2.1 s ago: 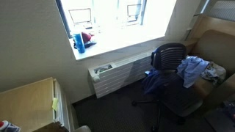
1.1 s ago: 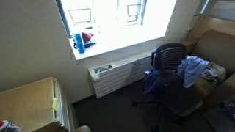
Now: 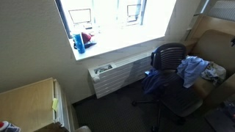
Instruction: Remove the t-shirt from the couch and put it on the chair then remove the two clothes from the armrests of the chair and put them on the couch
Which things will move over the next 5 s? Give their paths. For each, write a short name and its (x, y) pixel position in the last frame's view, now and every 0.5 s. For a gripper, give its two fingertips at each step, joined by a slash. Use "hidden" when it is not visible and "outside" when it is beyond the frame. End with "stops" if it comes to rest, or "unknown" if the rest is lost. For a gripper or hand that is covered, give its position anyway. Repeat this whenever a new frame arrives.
gripper: outside/(232, 46) outside/(229, 40) outside/(230, 43) outside/(231, 56) outside/(229, 57) outside/(234, 65) (234, 68)/(233, 62) (222, 75)/(221, 70) (219, 74)/(219, 69) (213, 74)/(217, 69) (221, 67)/(228, 62)

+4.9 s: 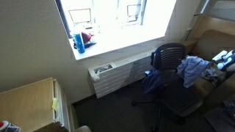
grey-green t-shirt: (213, 72) (213, 72) (213, 72) (213, 72) (213, 72) (213, 72) (212, 72) (207, 63) (206, 50) (212, 36) (220, 31)
gripper: (220, 68)/(227, 63) (216, 68)/(222, 63) (216, 66)/(221, 62) (213, 71)/(217, 67) (213, 73)/(217, 70) (215, 77)/(216, 75) (215, 69)/(215, 69) (212, 52)/(212, 52) (224, 27)/(224, 27) outside outside

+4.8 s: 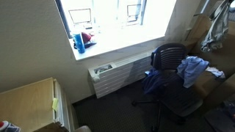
grey-green t-shirt: (217, 29) (224, 35) (232, 42) (224, 40) (216, 35) (222, 40) (196, 35) (187, 28) (196, 39) (210, 69) (213, 64)
gripper: outside outside outside outside outside outside (216, 9)/(216, 9) outside outside outside outside

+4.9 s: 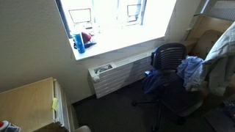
grey-green t-shirt: (216, 66) (193, 49) (189, 69) (187, 91) stops
gripper: outside (233, 13)/(233, 13) (232, 14)/(232, 14) (234, 14)/(230, 13) (234, 14)/(230, 13) (232, 32)/(224, 27) (229, 44)/(221, 38) (231, 50)/(227, 42) (232, 54)/(228, 46) (229, 63)/(225, 56) (226, 64)/(220, 59)

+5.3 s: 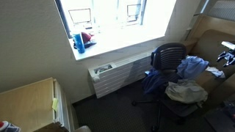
light blue garment: (192, 69) (192, 69) (192, 69) (192, 69) (192, 69) (192, 69) (192, 68) (196, 61) (202, 52) (198, 59) (194, 67)
gripper: (224, 67)/(217, 62) (217, 66)/(212, 61) (206, 67)/(201, 61) (207, 64)/(203, 59) (211, 67)/(207, 62) (208, 67)/(206, 64) (208, 64)/(207, 63) (208, 50)/(208, 50) (227, 20)/(227, 19) outside (233, 42)/(233, 42)

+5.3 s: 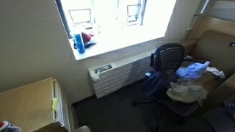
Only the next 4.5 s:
gripper: (230, 46)/(231, 44) (230, 45)/(230, 43) (214, 55)/(211, 52) (211, 59)/(206, 55) (196, 70)/(190, 64) (186, 86)/(178, 79) (181, 88)/(172, 81) (173, 88)/(165, 80) (171, 92)/(166, 87) (168, 88)/(167, 88)

